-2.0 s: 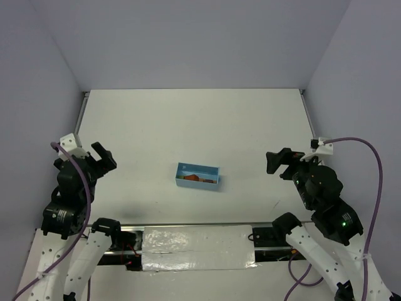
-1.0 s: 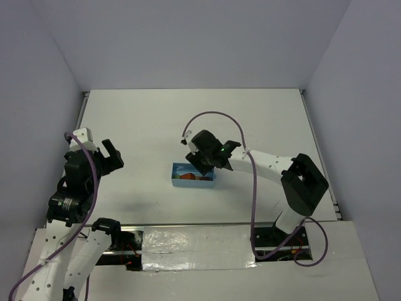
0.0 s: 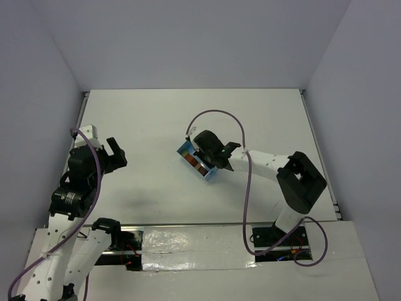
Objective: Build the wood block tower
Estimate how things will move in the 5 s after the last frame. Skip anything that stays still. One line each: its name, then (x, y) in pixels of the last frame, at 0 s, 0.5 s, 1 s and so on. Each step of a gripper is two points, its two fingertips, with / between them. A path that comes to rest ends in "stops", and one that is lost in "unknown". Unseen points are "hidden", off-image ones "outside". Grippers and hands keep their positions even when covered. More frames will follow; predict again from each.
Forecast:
blue plastic bin: (197, 160) (210, 143) (211, 144) (210, 147) (210, 147) (211, 148) (214, 149) (225, 144) (237, 133) (235, 130) (237, 130)
tan rectangular block: (199, 167) hidden hidden hidden hidden hidden hidden hidden (212, 165) stops
dark red-brown cube: (198, 166) hidden hidden hidden hidden hidden hidden hidden (212, 153) stops
tan rectangular block: (194, 162) hidden hidden hidden hidden hidden hidden hidden (206, 155) stops
orange arch block: (190, 159) hidden hidden hidden hidden hidden hidden hidden (200, 151) stops
green triangular block: (184, 154) hidden hidden hidden hidden hidden hidden hidden (199, 143) stops
right gripper: (203, 162)/(206, 159) (212, 150)/(215, 146) (206, 151)/(217, 133) (202, 152)/(219, 124) (205, 149)/(217, 140) (204, 151)/(218, 146) (203, 155)/(219, 147) (215, 148)/(223, 138) (229, 132)/(240, 132) (232, 126)/(248, 129) (229, 128)/(242, 127)

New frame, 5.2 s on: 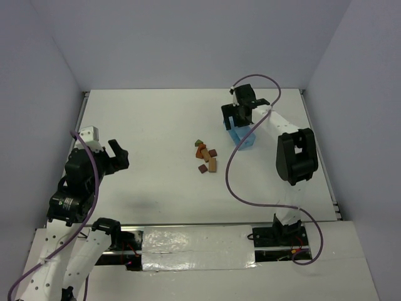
blue plastic bin: (239, 130) (240, 127) (241, 125) (242, 127) (242, 127) (252, 124) (269, 119) (282, 115) stops
left gripper: (112, 140)/(99, 147) (113, 140)/(100, 147) (114, 140)/(101, 147) (117, 140)/(103, 147) (116, 141)/(103, 147) (115, 144)/(103, 149) (118, 143)/(105, 149) (120, 143)/(108, 148) (124, 141)/(111, 145) stops
right gripper: (228, 129)/(239, 126) (234, 125)/(246, 127) (240, 121)/(253, 128) (248, 110)/(263, 117) (230, 124)/(238, 123) (242, 122)/(247, 120) (255, 116)/(263, 114) (254, 105)/(265, 105) (203, 142)/(215, 142) (204, 162)/(217, 161) (200, 163)/(211, 161)

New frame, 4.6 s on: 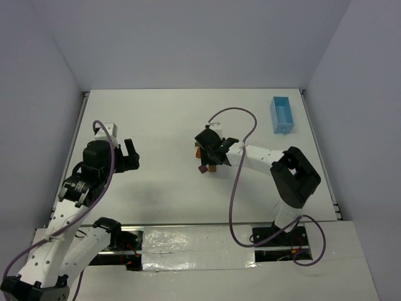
tan rectangular block: (212, 165) hidden hidden hidden hidden (159, 169) stops
dark red-brown cube: (203, 169) (202, 169) (201, 169) (201, 169) (201, 169) (201, 169) (201, 169) (201, 169) hidden (160, 168) hidden
left gripper: (128, 139)/(115, 144) (124, 140)/(111, 145) (121, 141)/(108, 146) (100, 149)/(89, 157) (78, 157)/(70, 168) (82, 155)/(73, 166) (86, 153)/(77, 163) (90, 150)/(80, 160) (91, 150)/(81, 160) (89, 150)/(80, 160) (87, 151)/(77, 162)
right gripper: (205, 164)/(218, 164) (199, 162)/(210, 161) (193, 160)/(201, 158) (172, 158)/(177, 153) (152, 164)/(154, 155) (165, 173)/(168, 164) (195, 165)/(207, 161) (197, 171)/(206, 167) (195, 173)/(203, 170) (170, 171)/(178, 170) (155, 170)/(164, 171)

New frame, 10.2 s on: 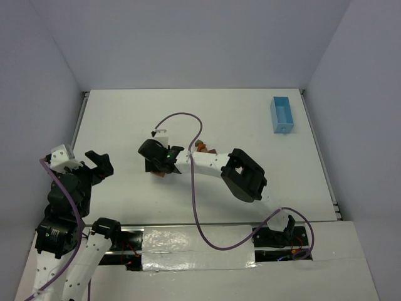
right gripper: (148, 172)/(162, 172) (148, 176)/(160, 176) (148, 176)/(160, 176) (147, 176)/(160, 176) (147, 175)/(160, 175) (147, 175)/(160, 175) (147, 175)/(160, 175) (146, 176)/(161, 176) (146, 176)/(161, 176) (156, 172)/(171, 172) (192, 151)/(204, 152)

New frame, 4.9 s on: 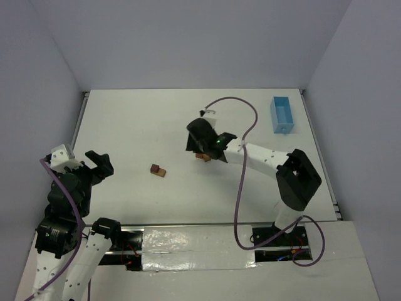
right gripper: (189, 150)/(201, 152) (208, 153)/(218, 152) (209, 154)/(217, 151) (208, 153)/(217, 150) (207, 148)/(217, 147) (207, 151)/(217, 150) (192, 156)/(201, 158) (175, 162)/(184, 166) (160, 167)/(168, 174) (158, 169)/(167, 175) (158, 169)/(166, 175)

